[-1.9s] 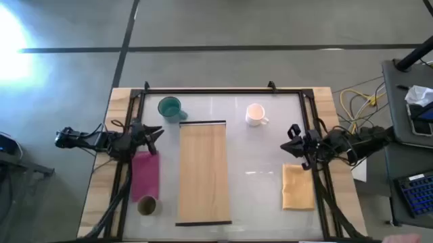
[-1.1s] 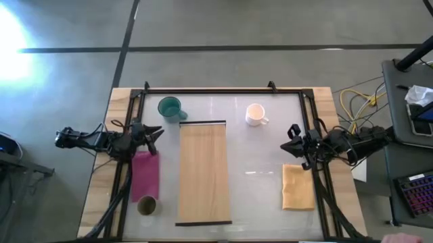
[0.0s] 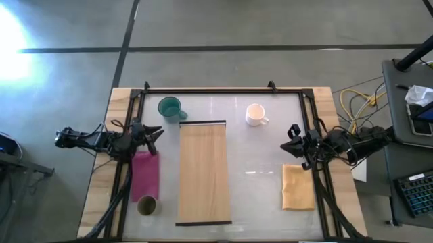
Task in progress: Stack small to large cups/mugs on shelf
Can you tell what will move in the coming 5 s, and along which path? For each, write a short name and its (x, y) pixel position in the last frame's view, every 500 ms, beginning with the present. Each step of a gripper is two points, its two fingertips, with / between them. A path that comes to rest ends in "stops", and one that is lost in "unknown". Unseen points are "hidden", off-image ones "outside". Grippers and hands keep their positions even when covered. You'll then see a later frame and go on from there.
robot's right gripper: (281, 147)/(281, 147) (281, 147)/(281, 147) (281, 146)/(281, 146) (302, 134)/(302, 134) (302, 134)/(302, 134) (302, 134)/(302, 134) (302, 134)/(302, 134) (302, 134)/(302, 134) (303, 128)/(303, 128) (306, 127)/(306, 127) (287, 127)/(286, 126)

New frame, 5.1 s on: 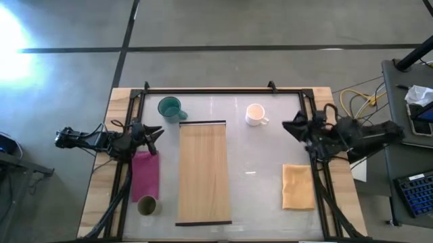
white mug: (256, 115) (256, 115) (256, 115) (256, 115) (256, 115) (256, 115) (255, 114) (252, 111) (249, 112) (246, 115) (231, 120)
robot's right gripper: (281, 124)/(280, 121) (265, 100)/(271, 99) (257, 109)/(266, 107) (260, 110)/(268, 107) (258, 112)/(266, 109) (261, 111)/(265, 109) (261, 110)/(261, 110) (257, 110)/(257, 110) (261, 109)/(261, 109) (254, 113)/(254, 113) (225, 113)/(225, 113)

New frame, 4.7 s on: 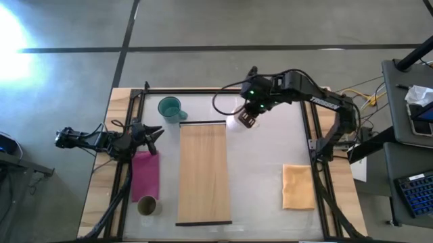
white mug: (244, 115) (222, 123) (206, 130) (203, 133) stops
robot's left gripper: (162, 127)/(164, 130) (162, 127)/(164, 130) (162, 127)/(164, 130) (162, 127)/(164, 130) (162, 127)/(164, 130) (162, 127)/(164, 130) (162, 127)/(164, 130) (162, 127)/(164, 130) (162, 127)/(164, 130) (162, 127)/(164, 129) (157, 115)/(159, 117)
robot's right gripper: (243, 112)/(243, 112) (222, 117)/(222, 116) (209, 121)/(209, 121) (207, 124)/(207, 124) (207, 127)/(207, 127) (206, 128)/(207, 126) (206, 129)/(207, 125) (205, 129)/(206, 124) (207, 120)/(209, 115) (207, 105)/(210, 100) (207, 104)/(210, 100)

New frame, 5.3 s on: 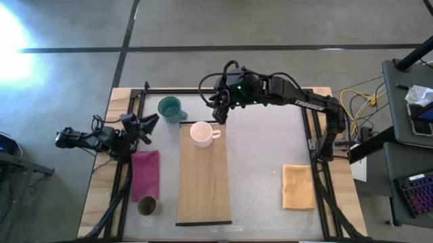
teal mug: (171, 110) (171, 110) (171, 110) (171, 110) (171, 110) (171, 110) (171, 110) (171, 110) (167, 112) (164, 116) (157, 122)
robot's left gripper: (158, 115)/(159, 117) (153, 110)/(154, 111) (154, 112)/(156, 114) (158, 85)/(161, 88) (161, 77)/(164, 79) (160, 90)/(162, 92) (161, 95)/(163, 97) (162, 100)/(164, 102) (159, 103)/(161, 104) (159, 109)/(159, 109) (147, 117)/(147, 117)
robot's right gripper: (208, 104)/(210, 100) (208, 103)/(210, 99) (209, 97)/(211, 94) (210, 94)/(213, 90) (213, 95)/(215, 92) (221, 96)/(225, 92) (222, 95)/(227, 89) (222, 95)/(227, 90) (222, 95)/(227, 90) (222, 95)/(227, 90) (229, 100)/(233, 95)

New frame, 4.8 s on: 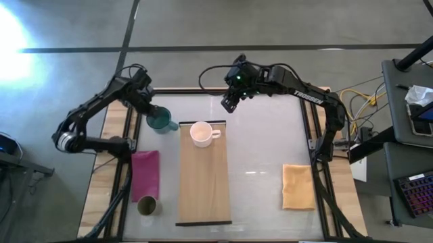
teal mug: (161, 120) (151, 126) (139, 128) (148, 112) (173, 127) (186, 147) (194, 162) (198, 167) (200, 166) (202, 164) (203, 163)
robot's left gripper: (153, 112)/(153, 112) (140, 119)/(140, 119) (132, 121)/(132, 121) (142, 105)/(142, 105) (170, 108)/(170, 108) (174, 135)/(174, 135) (184, 152)/(184, 152) (190, 162)/(190, 162) (189, 159)/(189, 159) (192, 158)/(192, 158) (195, 156)/(195, 156)
robot's right gripper: (224, 97)/(229, 92) (234, 97)/(240, 94) (232, 86)/(238, 83) (245, 72)/(250, 71) (246, 75)/(251, 73) (247, 85)/(252, 83) (244, 120)/(247, 117) (236, 153)/(239, 150) (230, 161)/(232, 158) (225, 163)/(225, 162) (222, 162)/(222, 162)

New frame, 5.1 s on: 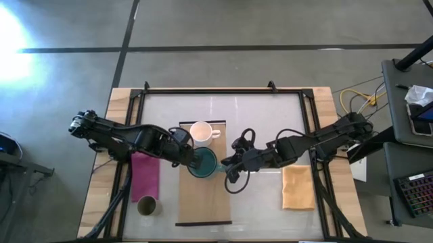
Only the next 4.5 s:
robot's left gripper: (195, 156)/(196, 156) (193, 156)/(197, 157) (192, 160)/(195, 162) (191, 160)/(194, 162) (189, 159)/(192, 160) (187, 161)/(190, 163) (182, 172)/(184, 174) (152, 187)/(154, 193) (140, 194)/(142, 204) (144, 198)/(146, 207)
robot's right gripper: (222, 162)/(222, 162) (221, 160)/(221, 160) (219, 160)/(219, 160) (217, 157)/(217, 157) (223, 153)/(223, 153) (224, 155)/(224, 155) (223, 161)/(225, 159) (225, 168)/(229, 162) (228, 167)/(232, 160) (228, 166)/(232, 159)

